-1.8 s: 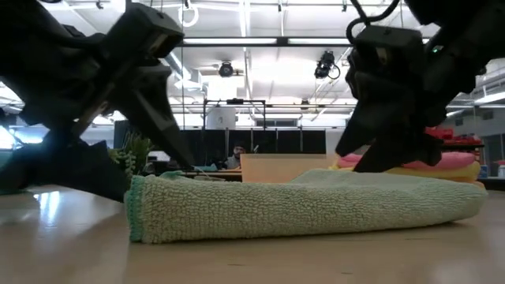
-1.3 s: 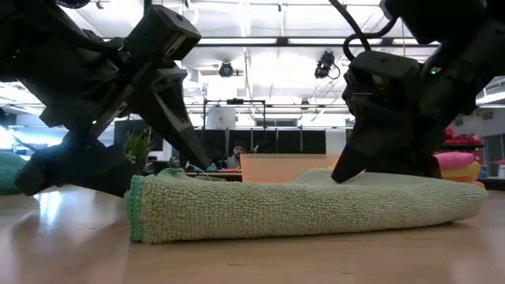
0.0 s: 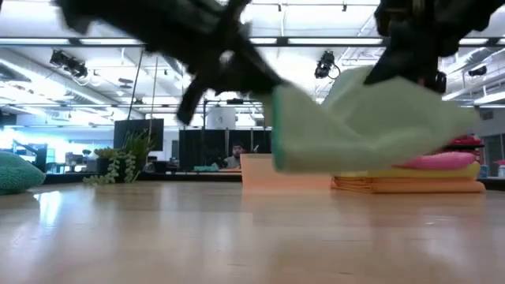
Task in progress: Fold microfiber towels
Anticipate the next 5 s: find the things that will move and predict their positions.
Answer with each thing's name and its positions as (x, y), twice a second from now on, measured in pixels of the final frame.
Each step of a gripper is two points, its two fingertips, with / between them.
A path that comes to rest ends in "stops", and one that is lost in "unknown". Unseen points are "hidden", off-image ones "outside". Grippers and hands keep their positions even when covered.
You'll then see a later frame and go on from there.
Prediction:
light green towel: (367, 126) (388, 110) (400, 135) (406, 146) (407, 149) (406, 150) stops
robot's left gripper: (283, 93)/(284, 91) (325, 77)/(326, 76) (342, 123)/(344, 121) (343, 145)/(349, 141) (338, 128)/(359, 118) (362, 147)/(375, 142) (378, 127)/(384, 126) (348, 130)/(349, 130) (345, 152)/(346, 152) (327, 108)/(329, 107) (178, 108)/(177, 106)
robot's right gripper: (368, 90)/(369, 91) (401, 94)/(401, 94) (411, 129)/(411, 129) (420, 147)/(420, 147) (415, 146)/(420, 144) (418, 138)/(428, 136) (387, 126)/(397, 130) (393, 149)/(404, 154) (401, 159)/(408, 161) (390, 132)/(395, 137) (360, 81)/(364, 94)

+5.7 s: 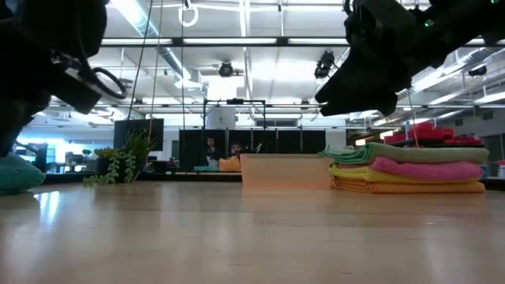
teal towel: (8, 174) (8, 175) (101, 142) (131, 163) (160, 183) (166, 192) (156, 192) (156, 192) (156, 192) (197, 146) (107, 130)
robot's left gripper: outside outside (111, 117)/(111, 117) (181, 103)/(178, 101) (165, 89)/(143, 81) (158, 142)/(147, 138) (181, 178)/(172, 173) (180, 192)/(172, 189) (187, 185)/(186, 185) (184, 51)/(184, 51) outside
robot's right gripper: (319, 102)/(324, 114) (300, 82)/(306, 97) (302, 84)/(308, 99) (314, 101)/(318, 116) (316, 137)/(310, 147) (254, 121)/(251, 124) (261, 111)/(257, 117) (263, 119)/(259, 123) (264, 120)/(260, 125) (294, 52)/(286, 69) (260, 89)/(253, 92)

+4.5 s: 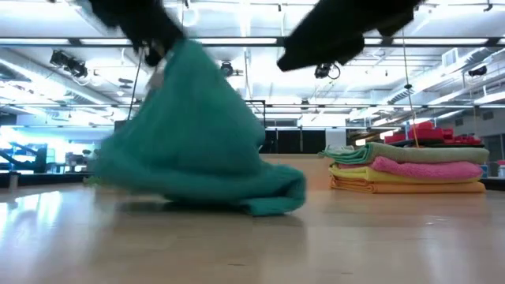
teal towel: (197, 146) (107, 130) (95, 158) (95, 166) (105, 155) (160, 106) (228, 105) (200, 121) (169, 151) (150, 170) (145, 173)
robot's left gripper: (184, 51)/(184, 51) outside outside outside outside outside outside outside (59, 59)/(58, 58) (59, 56)/(58, 54) (38, 61)/(29, 55)
robot's right gripper: (294, 52)/(286, 69) (260, 89)/(253, 92) (215, 126)/(212, 125) (195, 148)/(186, 133) (183, 155)/(181, 149) (251, 98)/(251, 97) (350, 21)/(350, 21) (374, 70)/(366, 75) (461, 177)/(417, 179) (335, 171)/(321, 170) (331, 186)/(329, 185)

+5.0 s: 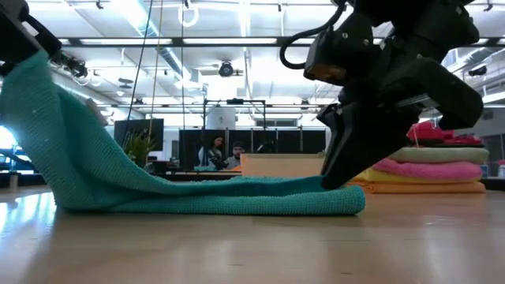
teal towel: (144, 170) (154, 198) (154, 198) (156, 197) (170, 169) (215, 114) (238, 91) (224, 100) (235, 137) (209, 178) (191, 187)
robot's left gripper: (40, 60)/(35, 56) outside outside outside outside outside outside outside outside outside (75, 161)/(74, 162)
robot's right gripper: (331, 186)/(327, 185) (331, 186)/(330, 186) (331, 185)/(330, 185) (333, 186)/(333, 186) (345, 175)/(344, 175) outside outside (323, 23)/(323, 23) outside (347, 125)/(347, 125) (318, 154)/(318, 154)

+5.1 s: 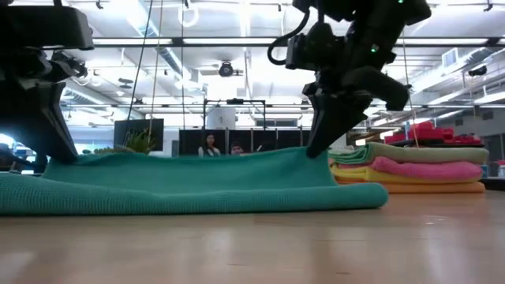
teal towel: (189, 186) (183, 197) (182, 197) (169, 200) (171, 207) (188, 207) (189, 207) (252, 218) (267, 220) (258, 212) (249, 201)
robot's left gripper: (74, 160)/(73, 160) (88, 146)/(83, 156) (120, 160)/(119, 161) (93, 203)/(92, 203) (43, 233)/(41, 233) (168, 128)/(167, 128) (186, 188)/(186, 188) (146, 186)/(145, 185) (153, 171)/(152, 171) (124, 199)/(124, 200) (119, 123)/(116, 122)
robot's right gripper: (314, 154)/(314, 154) (308, 144)/(306, 144) (315, 140)/(315, 140) (320, 206)/(320, 206) (274, 190)/(274, 190) (269, 94)/(269, 94) (269, 179)/(269, 179) (362, 197)/(362, 197) (328, 139)/(328, 139) (381, 211)/(381, 211) (387, 128)/(387, 128)

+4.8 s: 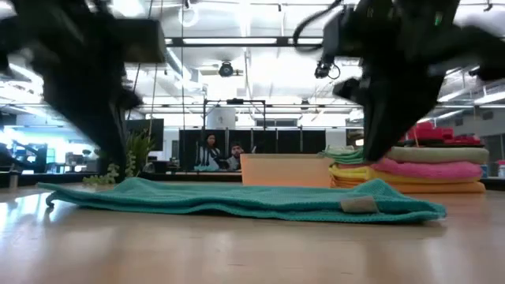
teal towel: (249, 201) (249, 201) (249, 201) (250, 201) (254, 201) (256, 201) (260, 200) (263, 188) (263, 192) (265, 200) (271, 206)
robot's left gripper: (124, 171)/(123, 171) (74, 155)/(56, 156) (61, 173)/(35, 176) (65, 193)/(43, 198) (72, 193)/(69, 194) (71, 193)/(70, 193) (72, 193)/(69, 194) (75, 173)/(74, 173) (93, 176)/(91, 176) (95, 176)/(94, 176) (98, 175)/(96, 176)
robot's right gripper: (378, 159)/(378, 159) (413, 143)/(401, 143) (437, 130)/(411, 135) (434, 128)/(408, 133) (475, 191)/(427, 181) (465, 232)/(430, 219) (449, 215)/(438, 211) (404, 131)/(396, 132) (392, 106)/(384, 110) (401, 171)/(390, 173) (417, 118)/(397, 130)

